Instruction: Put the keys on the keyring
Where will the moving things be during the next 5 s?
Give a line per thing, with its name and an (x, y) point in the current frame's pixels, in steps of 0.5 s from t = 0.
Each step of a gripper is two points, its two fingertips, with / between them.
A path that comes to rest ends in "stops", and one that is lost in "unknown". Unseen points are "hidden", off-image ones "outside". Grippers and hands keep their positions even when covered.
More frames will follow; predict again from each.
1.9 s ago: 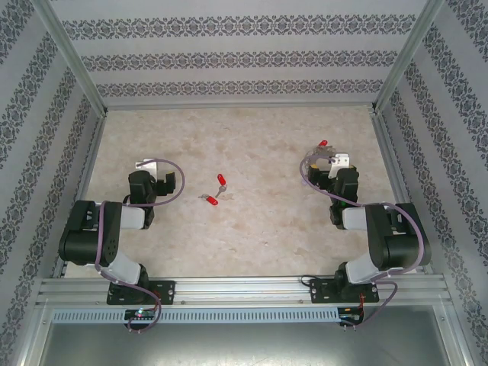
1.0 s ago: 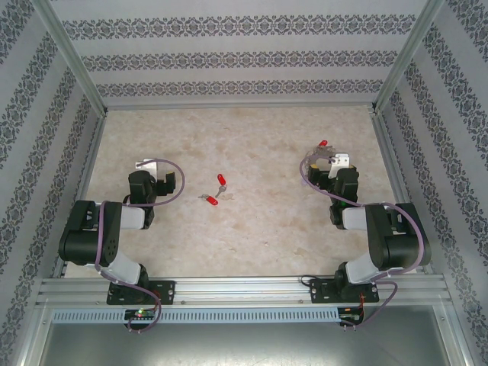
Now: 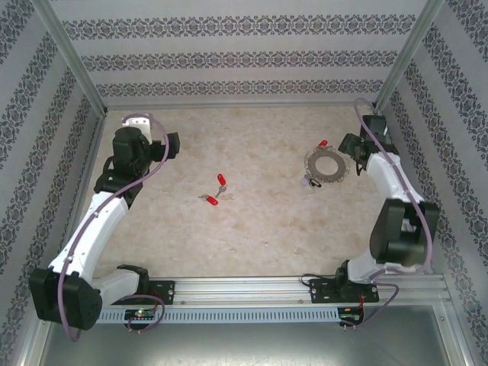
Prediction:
large metal keyring disc: (326, 165) (309, 164) (293, 163) (279, 162) stops
robot's left gripper: (143, 136)/(172, 135) (151, 152)/(179, 151) (151, 158)/(178, 156) (152, 161)/(179, 157) (153, 161)/(180, 157) (156, 162)/(182, 159) (158, 164)/(184, 162) (161, 165)/(185, 164) (168, 165)/(192, 166) (172, 166)/(195, 167) (173, 166)/(197, 167)
robot's right gripper: (348, 145)/(367, 156) (335, 159)/(353, 167) (305, 167)/(320, 173) (279, 161)/(296, 166) (286, 173)/(294, 174) (284, 175)/(291, 175) (292, 178)/(293, 178) (292, 177)/(297, 177) (292, 175)/(296, 175) (287, 179)/(290, 179) (285, 179)/(291, 178)

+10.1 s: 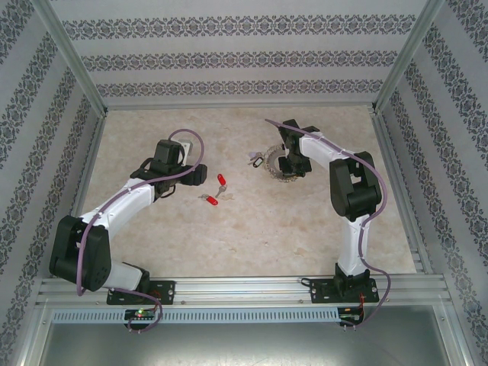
large metal keyring disc: (284, 163) (284, 163) (278, 165) (272, 167) (267, 170) (263, 174) (261, 178) (259, 181) (256, 181) (251, 187) (249, 194)
robot's left gripper: (180, 167)/(202, 171) (180, 167)/(203, 171) (198, 165)/(218, 172) (235, 169)/(244, 190) (247, 170)/(250, 186) (248, 166)/(251, 175) (247, 163)/(250, 171) (249, 166)/(249, 166) (248, 159)/(248, 159) (248, 166)/(248, 166) (248, 174)/(248, 174)
robot's right gripper: (290, 177)/(293, 176) (292, 176)/(292, 176) (286, 176)/(287, 176) (267, 171)/(267, 171) (253, 170)/(253, 171) (251, 167)/(252, 168) (251, 164)/(252, 165) (252, 165)/(253, 165) (276, 141)/(280, 146) (264, 172)/(267, 166) (251, 179)/(251, 173)

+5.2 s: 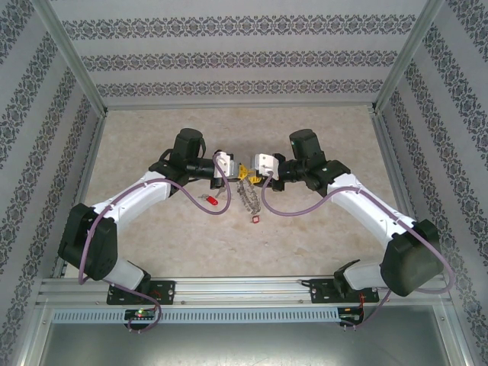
large metal keyring disc: (249, 195) (248, 196) (247, 195) (245, 192) (242, 189) (240, 190) (239, 194) (238, 192) (237, 190) (233, 192) (233, 191)
robot's left gripper: (247, 174)/(247, 174) (248, 175)/(248, 175) (248, 175)/(248, 175) (244, 164)/(244, 176) (238, 161)/(239, 171) (238, 162)/(239, 168) (231, 162)/(232, 166) (229, 165)/(230, 174) (236, 166)/(236, 175) (237, 172)/(237, 173) (236, 174)/(236, 176)
robot's right gripper: (249, 179)/(250, 173) (250, 178)/(251, 171) (248, 178)/(248, 173) (249, 176)/(249, 175) (246, 166)/(246, 166) (242, 171)/(242, 170) (241, 180)/(241, 179) (241, 178)/(241, 177) (238, 176)/(238, 176) stops

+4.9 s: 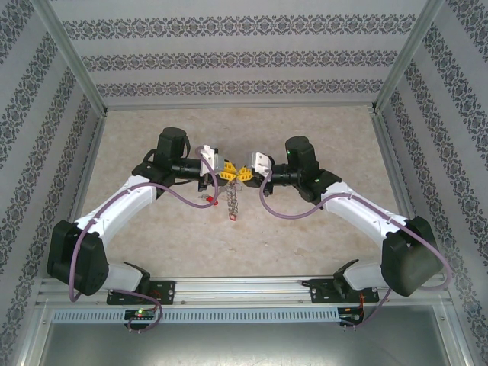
large metal keyring disc: (233, 191) (233, 191) (244, 198) (254, 204) (260, 207) (261, 205) (262, 203) (262, 203) (257, 202) (252, 200) (247, 199)
key with red tag: (209, 199) (209, 199) (209, 199) (209, 199) (209, 199) (209, 199) (210, 199) (214, 196) (223, 191) (232, 187) (241, 182)
robot's left gripper: (237, 173)/(237, 177) (236, 176)/(236, 176) (237, 177)/(237, 177) (214, 162)/(223, 179) (192, 185)/(210, 183) (195, 194)/(206, 193) (206, 201)/(208, 200) (210, 198)/(210, 198) (219, 174)/(219, 174) (236, 169)/(236, 169) (245, 179)/(245, 179)
robot's right gripper: (237, 177)/(237, 176) (237, 178)/(237, 176) (238, 180)/(238, 179) (256, 190)/(256, 189) (269, 190)/(269, 189) (269, 188)/(269, 187) (268, 186)/(268, 186) (267, 186)/(267, 186) (258, 189)/(258, 188) (248, 191)/(248, 190) (250, 187)/(250, 187)

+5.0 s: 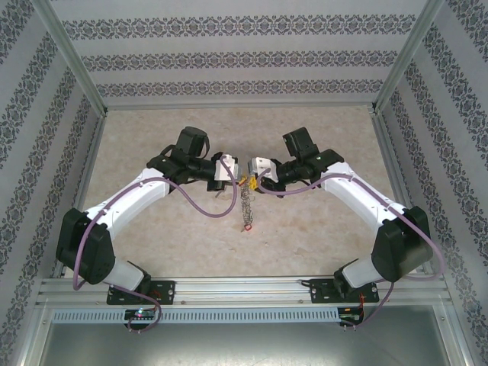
large metal keyring disc: (247, 199) (248, 200) (251, 199) (255, 196) (254, 192) (251, 189) (242, 188) (237, 188) (237, 190) (241, 189) (242, 193)
robot's left gripper: (245, 179)/(245, 179) (248, 184)/(248, 184) (248, 185)/(248, 185) (248, 183)/(248, 183) (252, 179)/(252, 182) (247, 175)/(249, 183) (234, 166)/(235, 177) (234, 166)/(235, 178) (240, 167)/(240, 176) (241, 171)/(241, 171) (238, 175)/(238, 175)
robot's right gripper: (250, 187)/(250, 187) (252, 190)/(252, 189) (256, 187)/(256, 187) (257, 184)/(257, 184) (255, 177)/(255, 177) (250, 175)/(251, 175) (247, 176)/(247, 175) (245, 172)/(246, 171) (242, 174)/(242, 174) (243, 174)/(243, 173) (245, 181)/(245, 175)

